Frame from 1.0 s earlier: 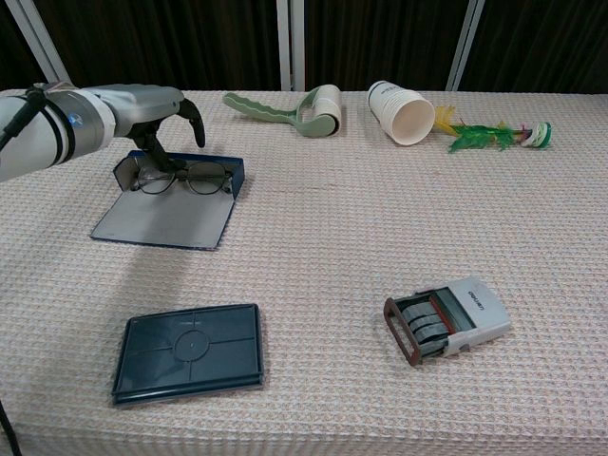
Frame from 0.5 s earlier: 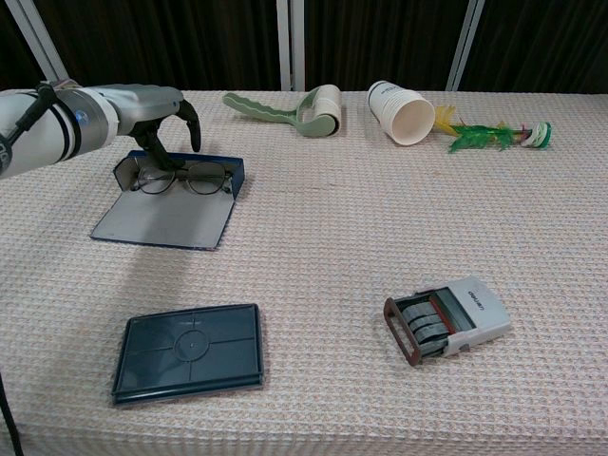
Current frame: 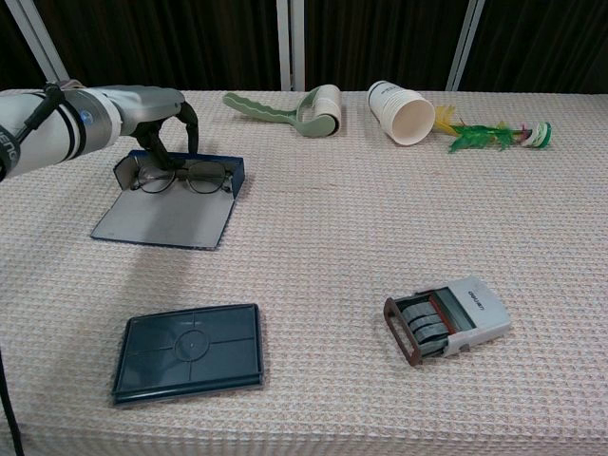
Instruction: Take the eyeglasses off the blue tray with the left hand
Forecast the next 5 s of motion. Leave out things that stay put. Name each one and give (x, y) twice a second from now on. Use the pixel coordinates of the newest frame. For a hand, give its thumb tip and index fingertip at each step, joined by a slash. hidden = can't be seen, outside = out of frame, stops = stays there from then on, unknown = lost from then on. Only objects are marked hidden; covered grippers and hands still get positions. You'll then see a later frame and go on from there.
wire-rimmed eyeglasses: (181, 178) (185, 167) (195, 157) (196, 199) (197, 198) (197, 198) (197, 198) (191, 199) (176, 201) (185, 242) (225, 261)
blue tray with grey lining: (172, 199) (176, 190) (192, 172) (209, 173) (217, 178) stops
left robot hand: (182, 162)/(193, 154) (185, 151)/(195, 142) (195, 132)/(206, 119) (213, 135)/(223, 122) (205, 142)/(225, 92) (190, 194)/(204, 175) (191, 199)/(200, 186) (191, 194)/(195, 189) (169, 195)/(173, 190) (176, 235)/(186, 226) (182, 224)/(203, 188)

